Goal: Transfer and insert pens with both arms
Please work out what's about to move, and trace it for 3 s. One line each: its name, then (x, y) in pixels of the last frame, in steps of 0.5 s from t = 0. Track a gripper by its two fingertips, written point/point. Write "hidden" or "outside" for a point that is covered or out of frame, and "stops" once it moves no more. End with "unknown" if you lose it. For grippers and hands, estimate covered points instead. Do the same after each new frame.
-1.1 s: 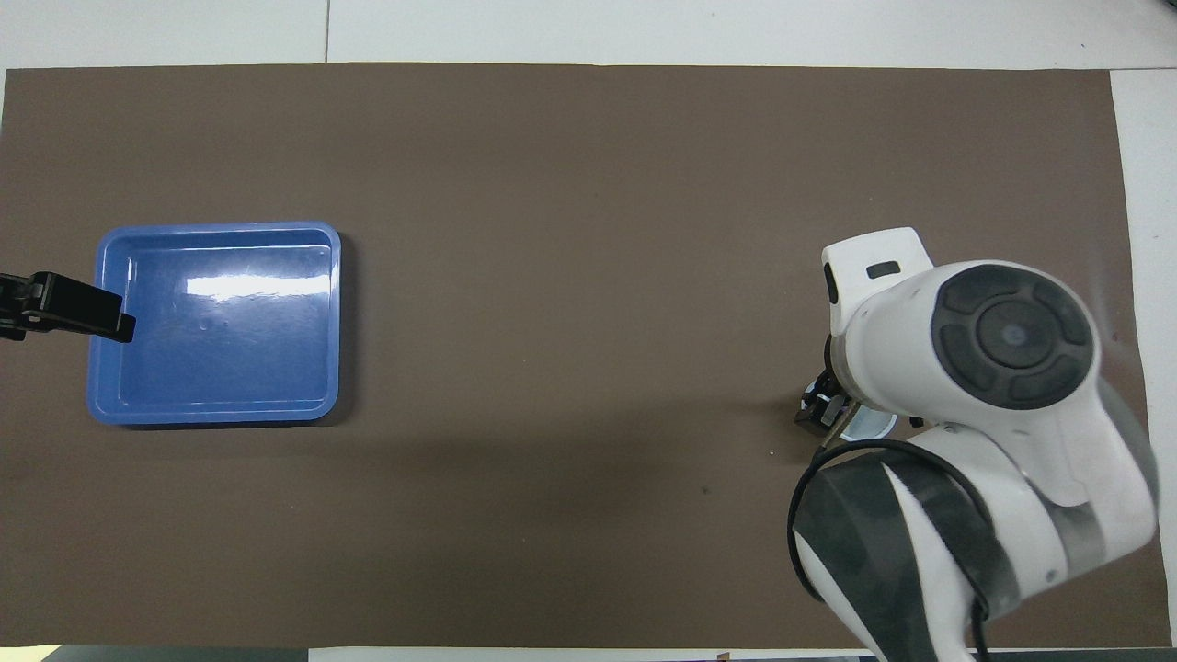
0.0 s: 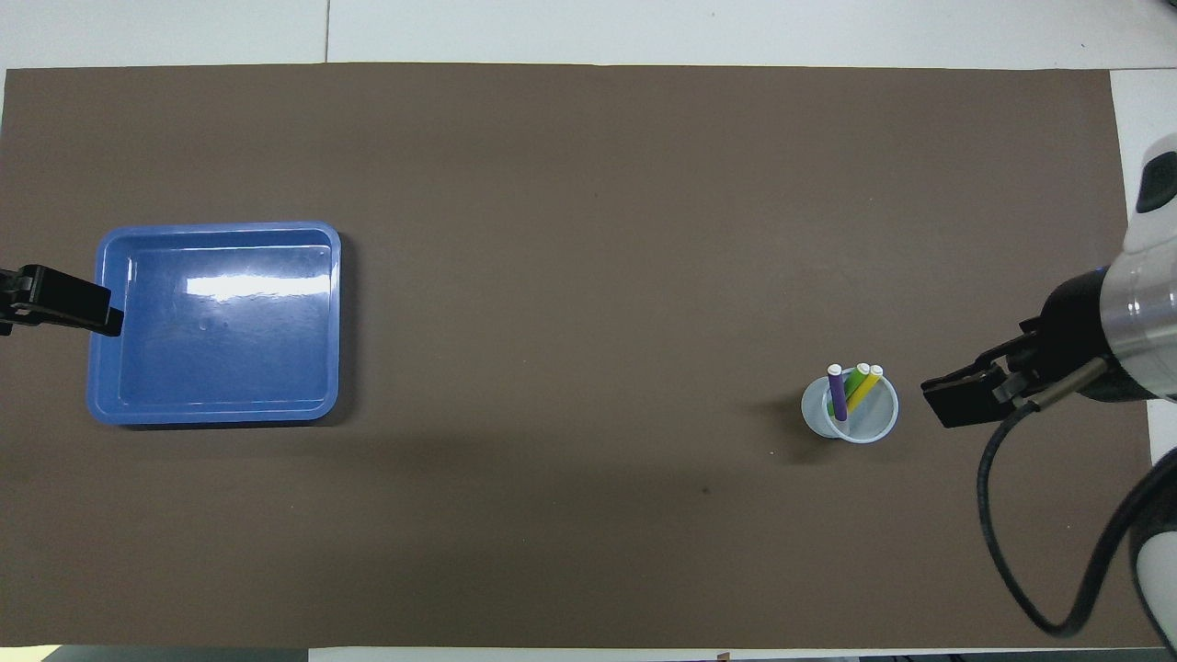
robot's right gripper: (1028, 337)/(936, 393) (1110, 346)/(1008, 371) (1098, 322)/(1002, 340) (1109, 313)/(1011, 331) (1117, 313)/(1019, 330) (1126, 314)/(1026, 329) (1128, 297)/(1028, 311)

